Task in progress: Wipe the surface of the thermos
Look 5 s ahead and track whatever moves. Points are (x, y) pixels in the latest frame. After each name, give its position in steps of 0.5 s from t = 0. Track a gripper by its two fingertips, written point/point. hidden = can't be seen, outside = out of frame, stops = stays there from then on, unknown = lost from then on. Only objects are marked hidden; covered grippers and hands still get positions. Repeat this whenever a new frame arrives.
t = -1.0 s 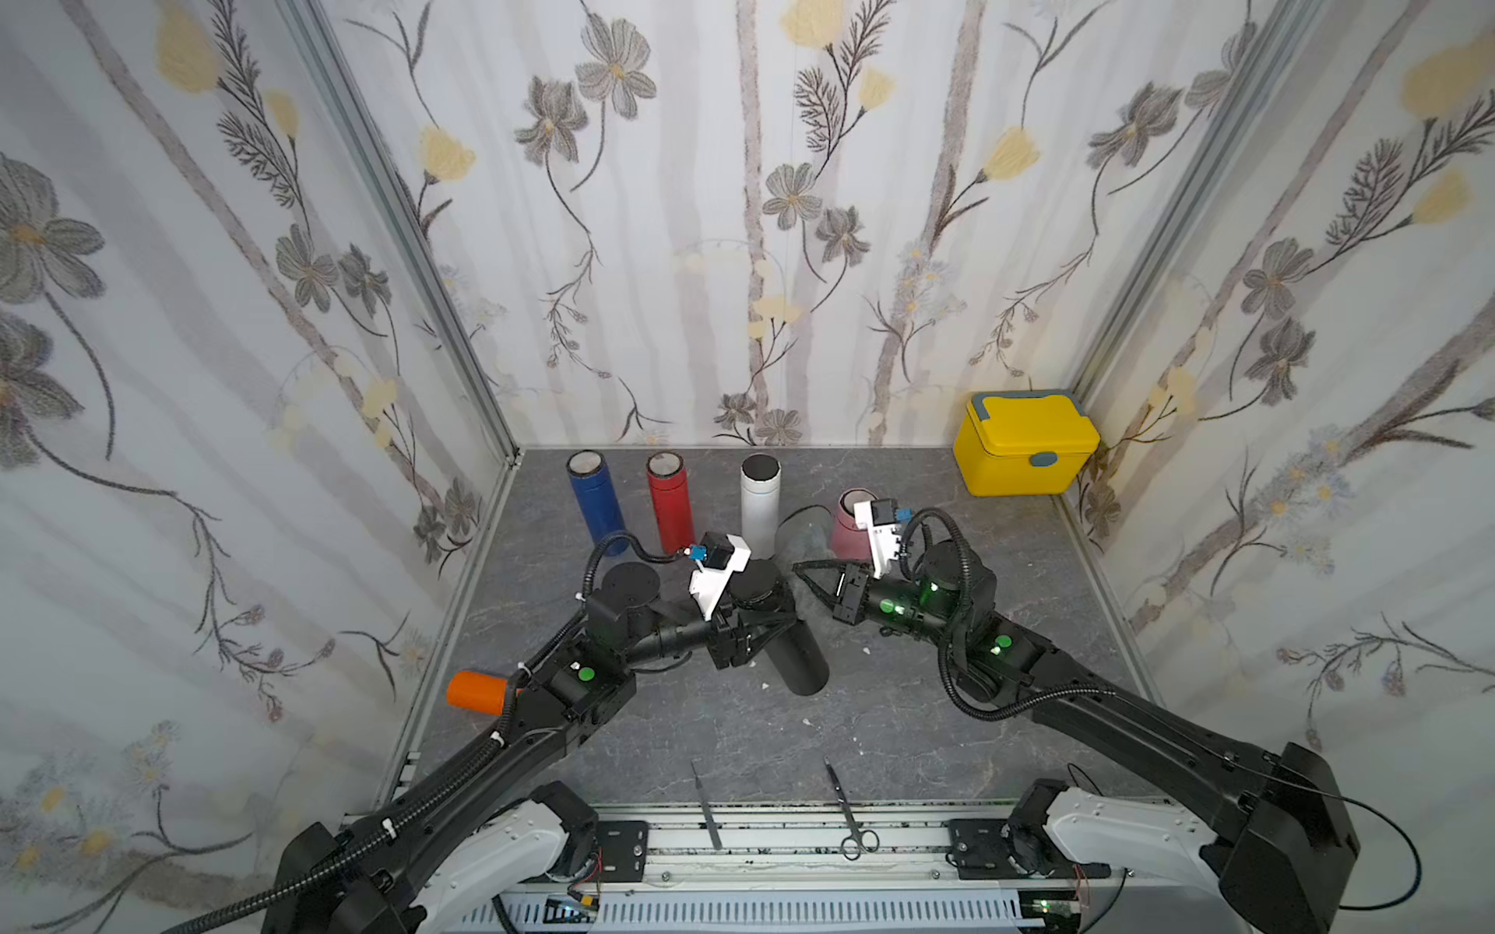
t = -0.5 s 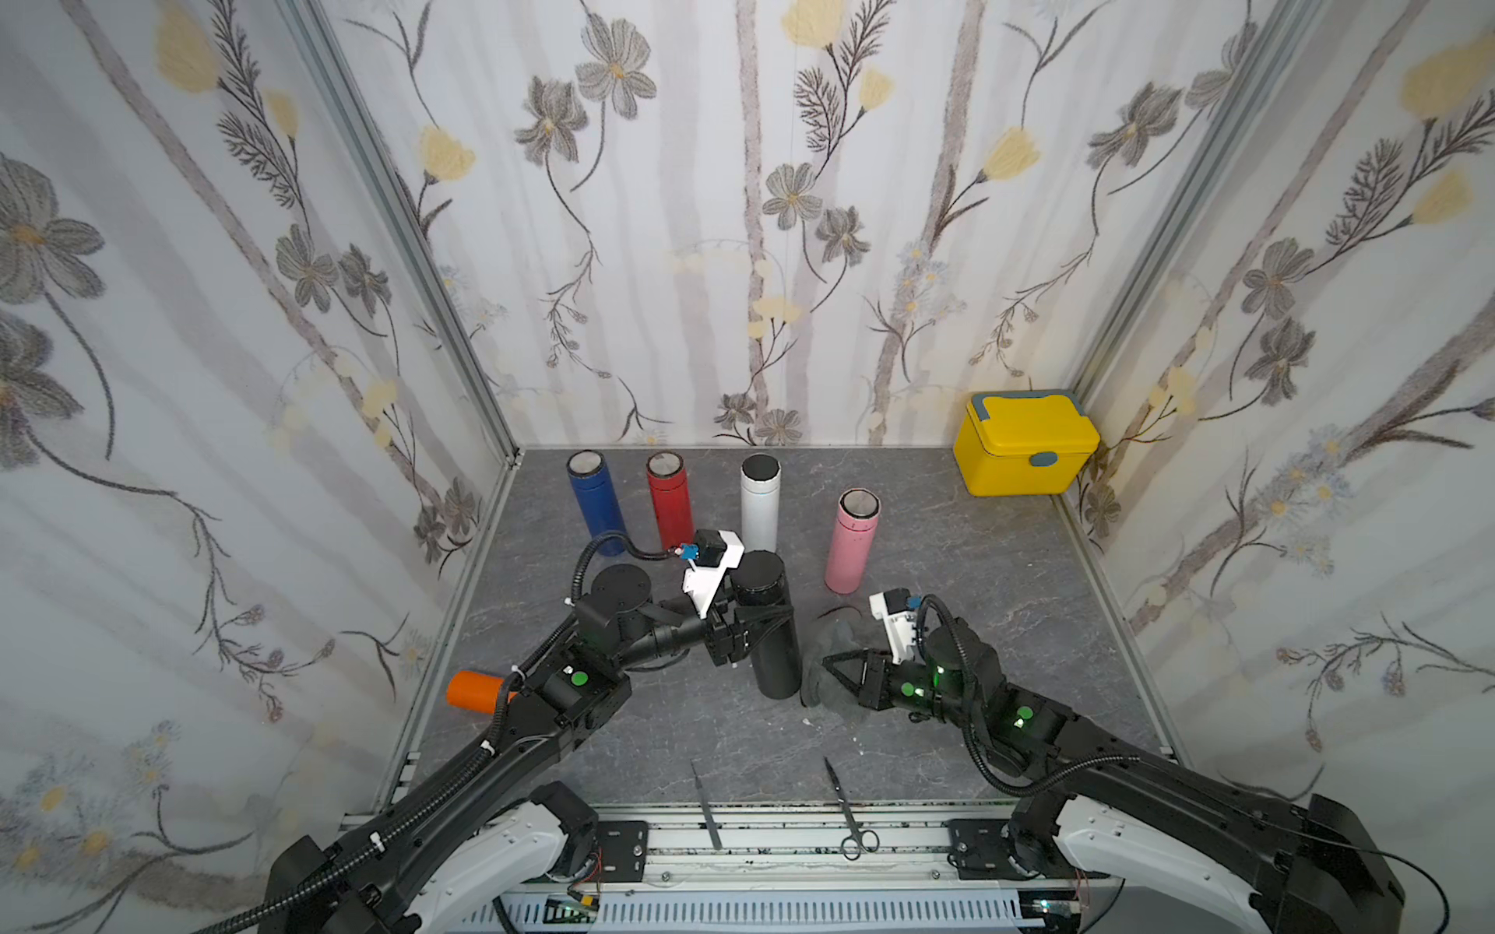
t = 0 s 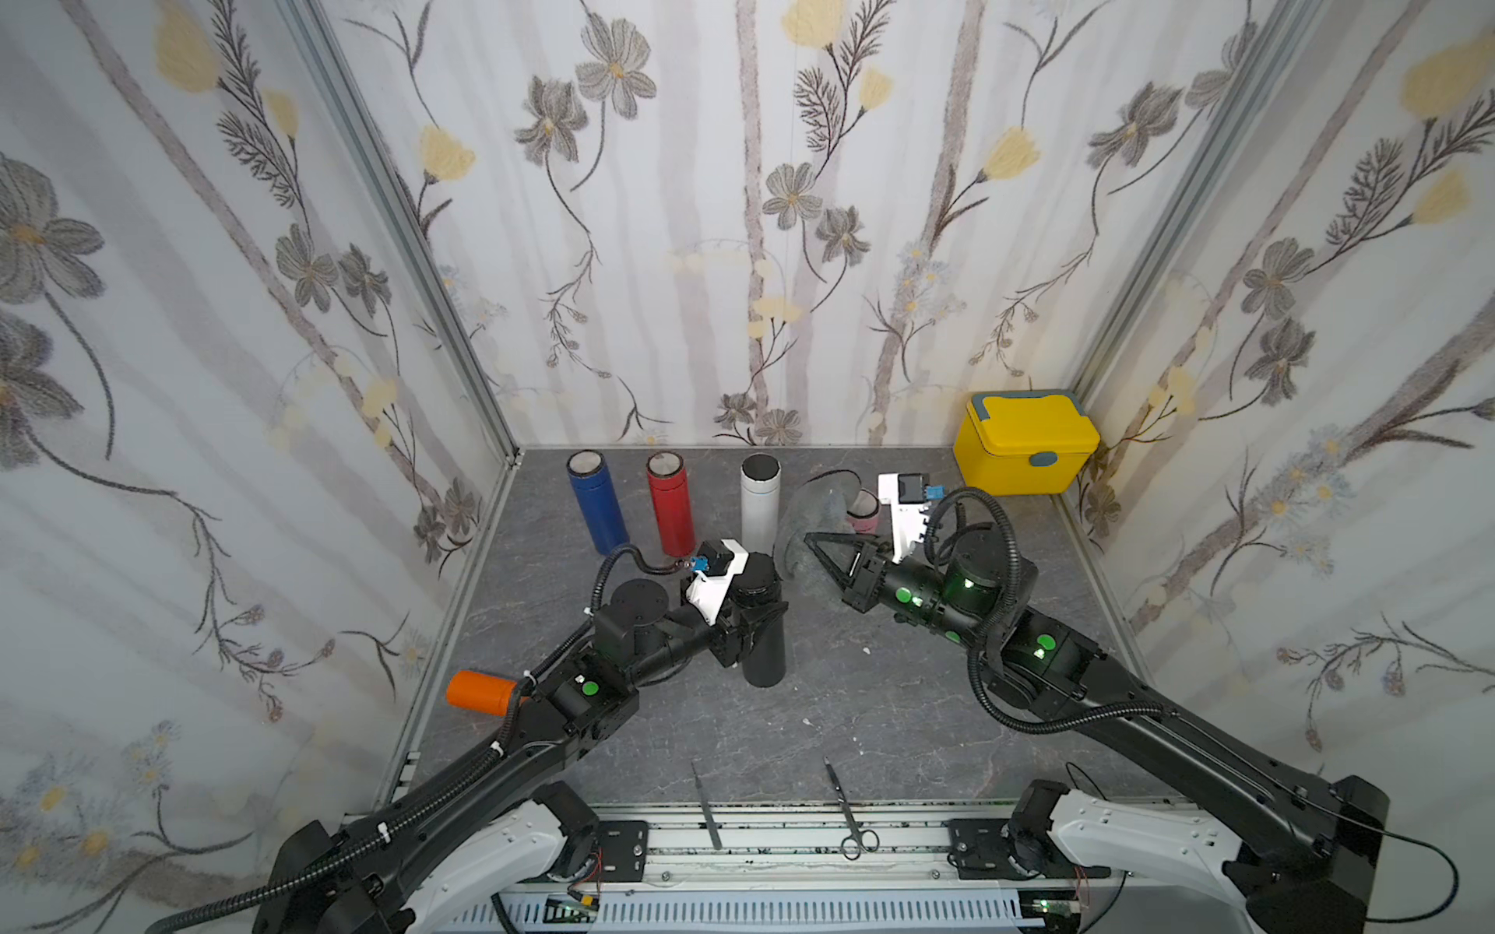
black thermos: (759, 619) (762, 619) (738, 619) (747, 614) (757, 609) (744, 604) (727, 577) stops
gray cloth: (815, 518) (755, 511) (766, 567) (770, 524) (773, 481) (788, 544) (803, 619) (800, 639) (789, 626) (796, 642) (813, 634)
robot's left gripper: (756, 575)/(783, 603) (760, 575)/(789, 601) (737, 574)/(768, 595) (720, 525)/(754, 537) (744, 559)/(778, 577) (740, 570)/(773, 588) (709, 536)/(746, 545) (690, 530)/(720, 528) (690, 544)/(720, 538) (696, 535)/(725, 530) (705, 527)/(733, 523)
robot's right gripper: (809, 538)/(813, 536) (736, 534)/(740, 533) (768, 605)/(771, 603) (805, 642)/(809, 639) (777, 491)/(783, 490) (750, 569)/(754, 567) (812, 656)/(815, 654) (790, 643)/(793, 640) (822, 637)/(824, 633) (776, 663)/(780, 659) (801, 634)/(806, 631)

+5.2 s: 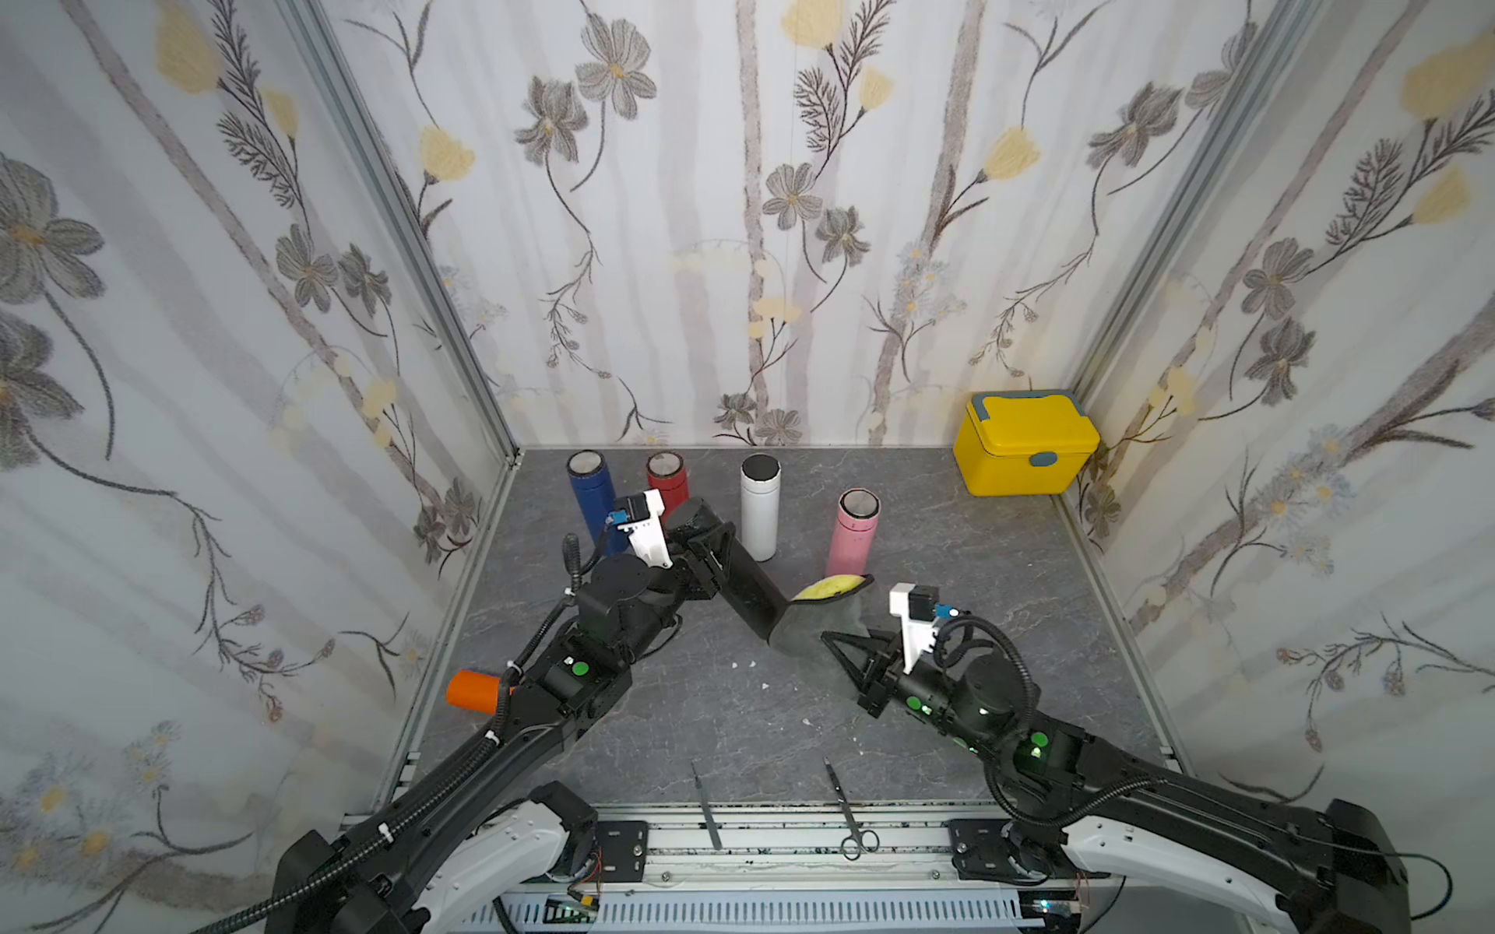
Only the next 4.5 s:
black thermos: (731, 574) (749, 576) (773, 584) stops
gray cloth: (820, 621) (911, 613) (930, 619) (933, 631) (918, 649) (907, 661) stops
robot's left gripper: (699, 530)/(730, 526) (717, 538)/(754, 541) (750, 551)/(787, 557) (740, 545)/(801, 554) (714, 523)/(781, 528) (666, 539)/(734, 538) (576, 568)/(641, 550) (508, 611)/(569, 584) (552, 573)/(608, 561) (560, 567)/(618, 557)
robot's right gripper: (824, 633)/(827, 630) (926, 616)/(931, 617) (925, 620)/(930, 621) (924, 636)/(929, 638) (906, 620)/(950, 644) (923, 607)/(967, 637) (943, 570)/(997, 595) (935, 550)/(989, 566) (992, 567)/(1053, 587) (992, 576)/(1052, 591)

